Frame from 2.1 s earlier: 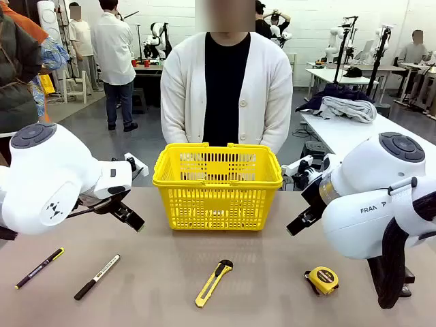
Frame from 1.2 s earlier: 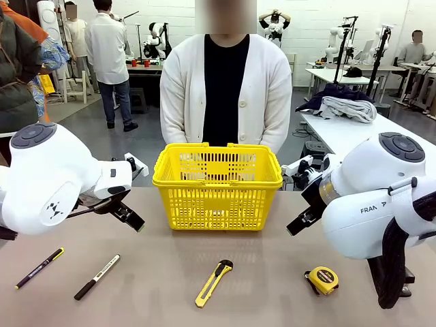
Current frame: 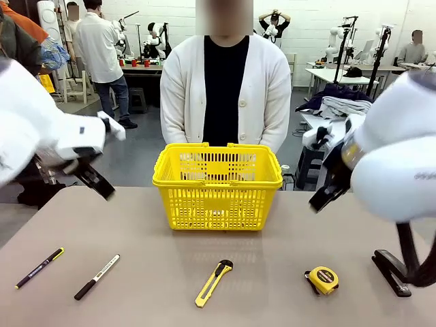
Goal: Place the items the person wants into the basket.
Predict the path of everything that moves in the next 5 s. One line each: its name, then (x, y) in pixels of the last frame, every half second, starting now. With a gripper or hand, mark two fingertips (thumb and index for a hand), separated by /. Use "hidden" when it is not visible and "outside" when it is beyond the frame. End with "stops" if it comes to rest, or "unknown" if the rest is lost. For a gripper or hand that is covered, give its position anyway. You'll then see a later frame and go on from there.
hand on the left: outside outside outside outside outside outside outside outside outside (135, 174)/(134, 185) (76, 222)/(58, 239)
robot's left gripper: (109, 195)/(86, 176) (82, 147)/(56, 127) (82, 148)/(55, 127) (82, 151)/(60, 134) (19, 137)/(18, 134) outside outside outside stops
robot's right gripper: (338, 190)/(313, 208) (373, 134)/(342, 153) (374, 134)/(343, 153) (374, 136)/(344, 154) (413, 164)/(407, 166) outside outside outside stops

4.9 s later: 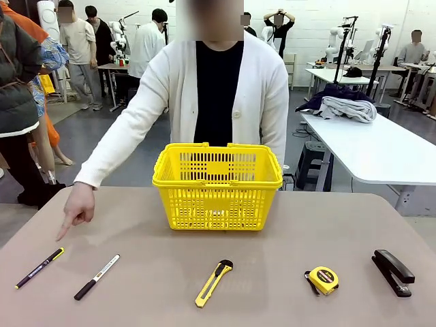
hand on the left: (75, 223)/(57, 240) (80, 218)/(61, 234) (83, 218)/(64, 233) (83, 220)/(64, 235) (83, 222)/(64, 237) (84, 222)/(65, 238) (100, 213)/(84, 227) (138, 187)/(130, 198) (161, 172)/(157, 181) outside outside
robot's left gripper: outside outside outside outside (16, 230)/(3, 217) (40, 239)/(26, 225) (44, 247)/(30, 233) (51, 257)/(37, 242) (55, 264)/(42, 248) stops

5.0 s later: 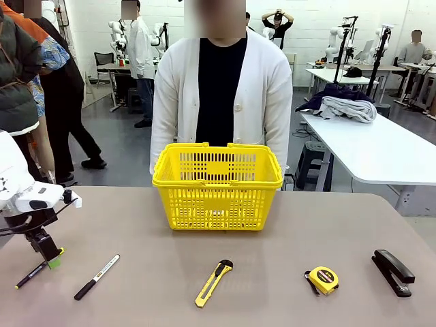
dark purple highlighter pen with yellow ends: (40, 268) (40, 268) (38, 266) (35, 266) (11, 199) (0, 143) (0, 129) (0, 130) (34, 128) (91, 123) (149, 119)
robot's left gripper: (55, 266)/(42, 251) (52, 265)/(47, 259) (51, 263)/(48, 260) (48, 262)/(47, 260) (12, 220)/(11, 218) outside outside outside outside (82, 119)/(83, 117) (161, 123)/(162, 121)

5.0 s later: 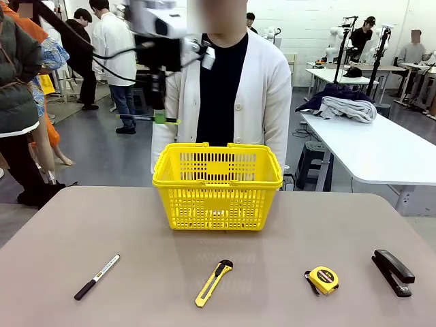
dark purple highlighter pen with yellow ends: (149, 119) (175, 132) (201, 145) (201, 146) (205, 155) (208, 181) (211, 199) (212, 207) (212, 210) stops
robot's left gripper: (161, 123)/(162, 121) (201, 143)/(201, 140) (208, 149)/(208, 147) (208, 150)/(208, 148) (212, 158)/(212, 156) (215, 184)/(215, 182) (218, 190)/(218, 188) (218, 195)/(218, 193) (219, 198)/(219, 188) (219, 197)/(219, 185) (219, 197)/(219, 183)

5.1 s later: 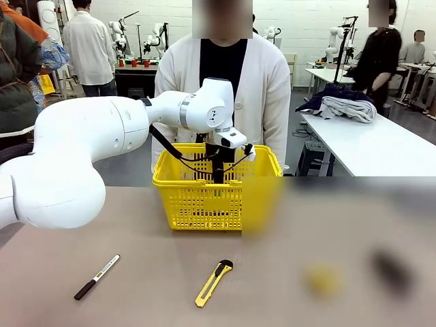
robot's left gripper: (219, 197)/(219, 183) (214, 167)/(215, 153) (169, 138)/(168, 123) (108, 197)/(109, 176) (107, 211)/(106, 191) (107, 211)/(106, 192) (107, 210)/(106, 191) (91, 190)/(94, 172) outside/(21, 157) outside/(6, 162) outside/(6, 164)

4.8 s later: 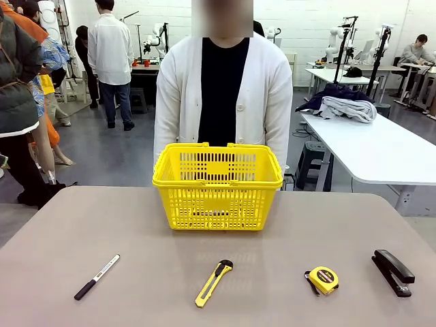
hand on the left: outside outside (202, 135)/(196, 142) (207, 177)/(203, 193) (213, 219)/(211, 244) (212, 216)/(210, 241) (212, 215)/(210, 240) (211, 214)/(209, 239) (212, 213)/(210, 238) (232, 174)/(238, 191) (190, 141)/(187, 149)
robot's left gripper: outside/(6, 163) outside/(5, 164) outside/(6, 164) outside/(5, 164) outside/(5, 164) outside/(6, 164) (14, 184)/(24, 170) (82, 212)/(75, 199) (144, 225)/(123, 207) (162, 243)/(140, 224) (164, 244)/(142, 225)

